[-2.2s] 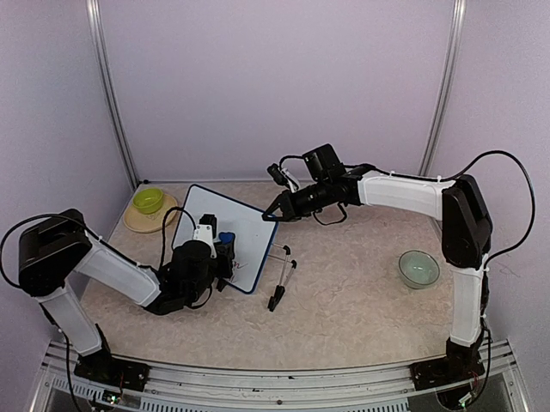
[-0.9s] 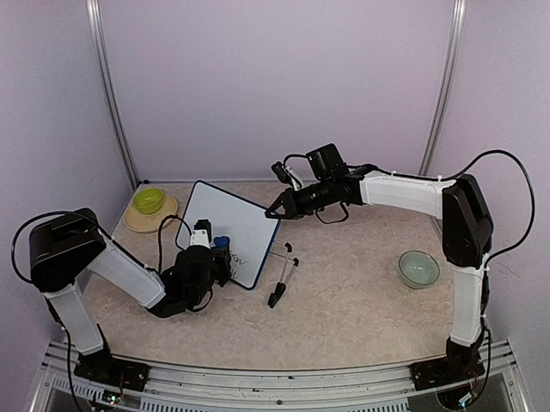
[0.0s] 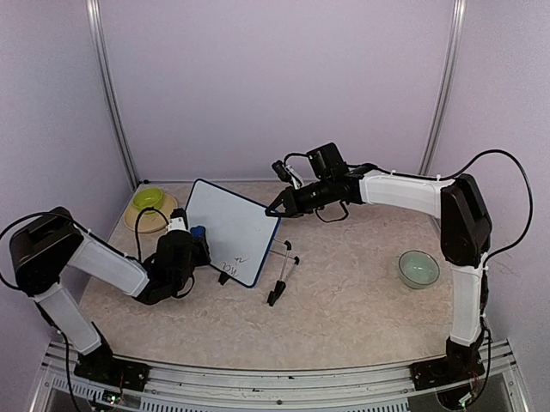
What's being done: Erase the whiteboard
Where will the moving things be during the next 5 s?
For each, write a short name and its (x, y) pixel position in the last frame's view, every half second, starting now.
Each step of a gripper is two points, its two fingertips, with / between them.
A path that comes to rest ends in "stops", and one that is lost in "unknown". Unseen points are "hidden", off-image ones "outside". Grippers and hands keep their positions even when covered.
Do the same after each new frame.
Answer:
blue-framed whiteboard: (229, 231) (234, 227) (237, 228) (240, 229) (244, 230) (251, 231) (264, 224) stops
blue eraser: (198, 238) (233, 250) (226, 251) (218, 252) (215, 252) (231, 248) (242, 249) (251, 263) (261, 261) (280, 261) (268, 269)
black and silver easel stand: (256, 264) (259, 259) (258, 260) (257, 260) (257, 260) (259, 261) (266, 260) (267, 260) (269, 257) stops
robot's left gripper: (197, 238)/(202, 237) (229, 251)/(234, 251) (260, 252)/(265, 252) (209, 236)/(215, 235) (211, 256)/(217, 256) (225, 246)/(230, 246) (238, 249)/(244, 250) (249, 266)/(254, 267) (259, 261)/(264, 262) (278, 261)/(283, 263) (262, 271)/(267, 272)
robot's right gripper: (267, 213)/(268, 213) (272, 209)/(273, 209) (272, 208)/(273, 208) (274, 208)/(275, 208) (283, 211)/(284, 211) (291, 211)/(292, 211) (304, 205)/(305, 205) stops

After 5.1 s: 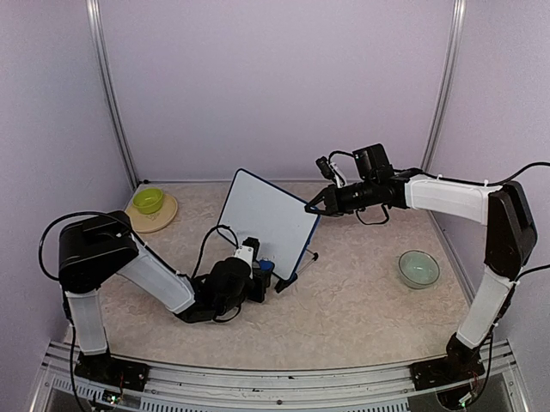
blue eraser: (266, 270) (259, 267) (252, 263) (247, 259) (249, 255) (249, 260) (255, 259) (260, 256) (256, 261) (256, 264) (259, 266)
robot's left gripper: (262, 272)/(267, 273) (267, 265)/(272, 266) (268, 258)/(273, 260) (242, 261)/(247, 262) (246, 256)/(251, 257) (245, 262)/(250, 263) (251, 261)/(256, 263) (259, 254)/(264, 255) (251, 265)/(256, 266) (254, 261)/(259, 263) (258, 262)/(263, 264)

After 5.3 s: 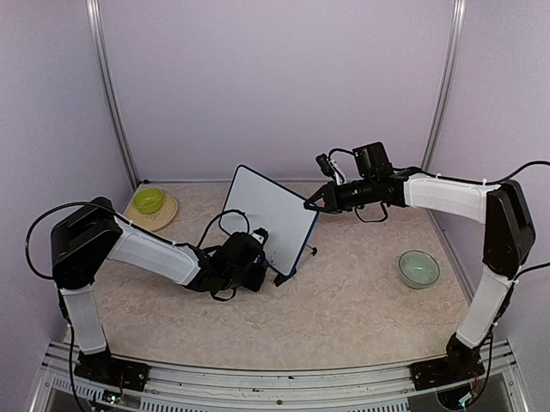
blue eraser: (260, 267) (260, 265) (260, 264) (262, 259) (266, 250) (262, 258) (260, 265) (267, 270) (261, 255) (249, 211) (251, 223)
robot's left gripper: (256, 269)/(261, 271) (261, 265)/(266, 267) (263, 266)/(268, 268) (256, 266)/(261, 268) (261, 250)/(266, 252) (258, 260)/(263, 262) (257, 268)/(262, 270) (264, 273)/(268, 275) (260, 261)/(265, 263) (244, 213)/(250, 214) (224, 215)/(229, 216)

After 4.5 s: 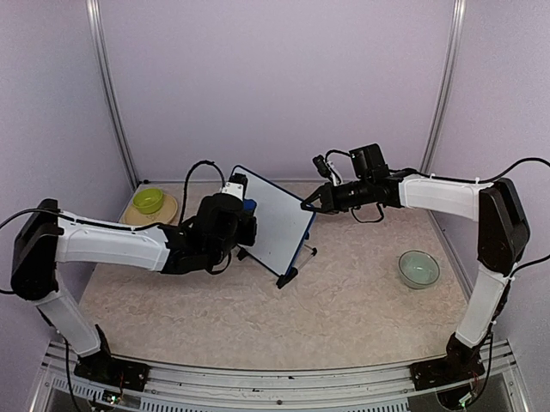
blue eraser: (248, 210) (251, 224) (254, 237) (255, 251) (251, 262) (253, 264) (255, 255) (254, 256) (253, 263) (255, 266) (248, 255)
robot's left gripper: (244, 213)/(250, 214) (224, 215)/(229, 216) (248, 246)/(253, 247) (253, 252)/(258, 252) (248, 266)/(253, 267) (251, 266)/(256, 267) (252, 256)/(257, 257) (252, 256)/(257, 257) (250, 264)/(255, 265) (250, 264)/(255, 265) (244, 257)/(249, 258)

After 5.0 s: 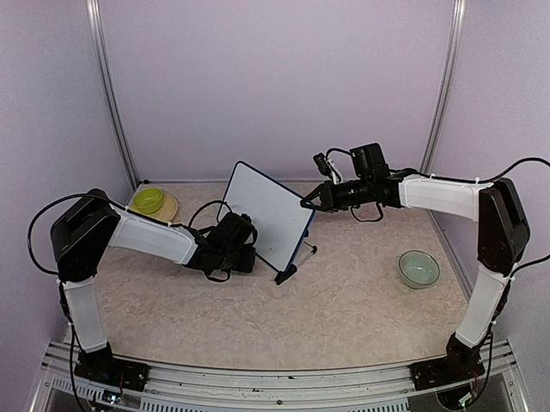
blue-framed whiteboard: (265, 217) (269, 220) (274, 223) (275, 225) (276, 226) (277, 226) (278, 228) (282, 233) (286, 236) stops
blue eraser: (247, 255) (249, 257) (249, 258) (246, 246) (243, 231) (239, 223) (232, 225) (227, 227) (227, 231) (225, 242) (220, 253)
robot's left gripper: (243, 257)/(248, 258) (246, 258)/(251, 259) (244, 257)/(249, 258) (244, 256)/(249, 257) (242, 223)/(247, 223) (235, 227)/(241, 227) (226, 224)/(231, 224) (222, 227)/(227, 227) (223, 232)/(229, 232) (223, 236)/(228, 236) (212, 255)/(219, 254)
robot's right gripper: (302, 204)/(303, 204) (305, 204)/(306, 204) (311, 208)/(311, 208) (313, 211)/(314, 211) (313, 212)/(314, 212) (314, 212)/(315, 212) (315, 215)/(317, 215) (325, 219)/(326, 219) (327, 223)/(331, 223) (329, 220)/(338, 219) (334, 218)/(345, 216)

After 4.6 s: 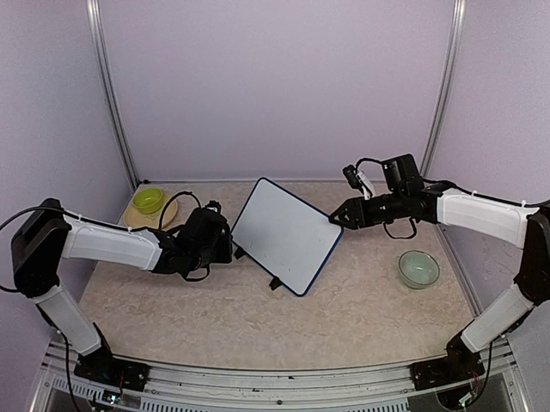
blue-framed whiteboard: (286, 236) (286, 236) (286, 236) (286, 236) (286, 236) (286, 236) (286, 236) (286, 236) (286, 236) (285, 227) (284, 217)
blue eraser: (224, 245) (219, 256) (215, 265) stops
black and silver easel stand: (272, 254) (272, 254) (272, 254) (272, 254) (272, 254) (272, 254) (272, 254) (272, 254) (272, 254) (275, 248) (278, 239)
robot's left gripper: (221, 243)/(226, 243) (209, 256)/(217, 255) (202, 261)/(219, 260) (200, 261)/(223, 259) (198, 251)/(224, 248) (219, 252)/(239, 256) (231, 244)/(244, 250) (234, 249)/(244, 255) (238, 250)/(243, 253) (242, 253)/(245, 255) (244, 248)/(248, 249)
robot's right gripper: (331, 218)/(340, 217) (334, 219)/(346, 217) (337, 213)/(350, 212) (331, 217)/(345, 214) (328, 219)/(342, 216) (328, 219)/(342, 216) (329, 221)/(343, 218) (329, 221)/(344, 217) (329, 221)/(350, 216) (338, 214)/(361, 209) (352, 203)/(378, 201)

